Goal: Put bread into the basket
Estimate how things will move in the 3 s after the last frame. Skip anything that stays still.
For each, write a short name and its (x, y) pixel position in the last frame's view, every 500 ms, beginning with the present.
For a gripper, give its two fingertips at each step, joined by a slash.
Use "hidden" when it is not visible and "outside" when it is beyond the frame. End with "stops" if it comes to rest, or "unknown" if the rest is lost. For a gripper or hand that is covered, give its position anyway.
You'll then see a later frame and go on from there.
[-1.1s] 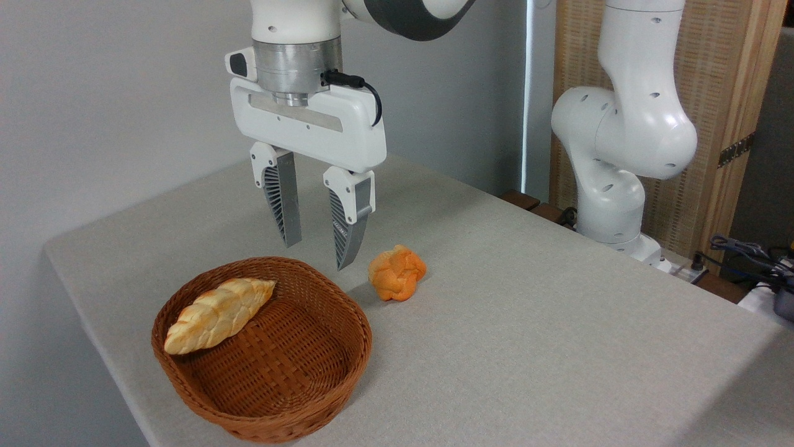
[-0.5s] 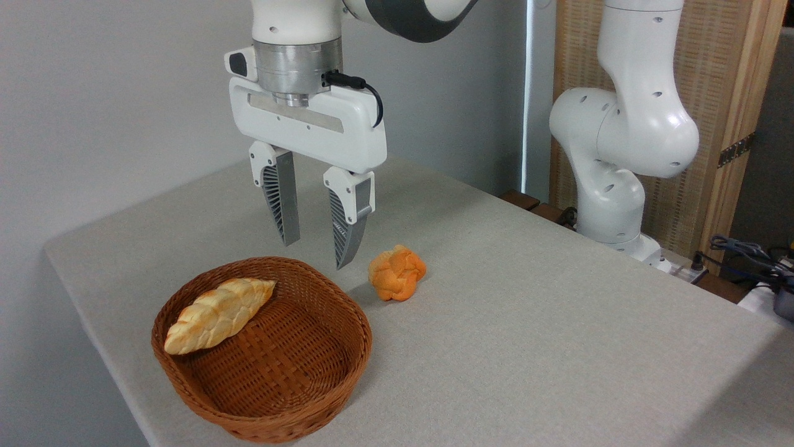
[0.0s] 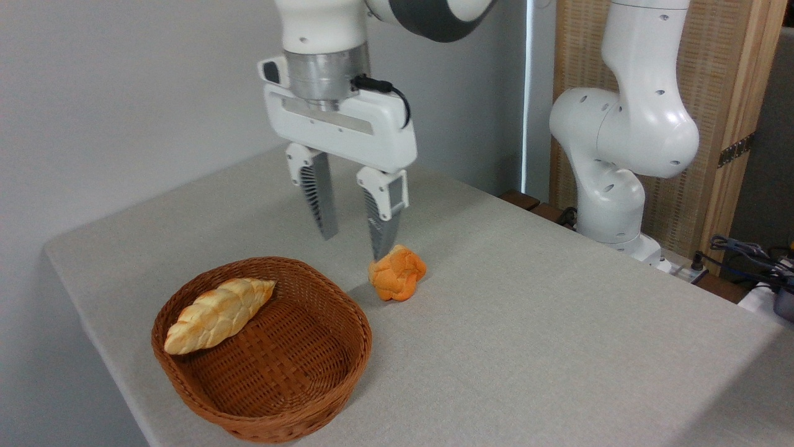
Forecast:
round orange knotted bread roll: (397, 273) (397, 273) (397, 273) (397, 273) (394, 272) (370, 269) (301, 283)
white robot gripper with grey fingers: (329, 238)/(377, 261) (361, 237)/(401, 260) (372, 248)/(404, 269) (380, 260)/(409, 279) (380, 262)/(405, 278) (357, 257)/(378, 271) (290, 272)/(312, 288)

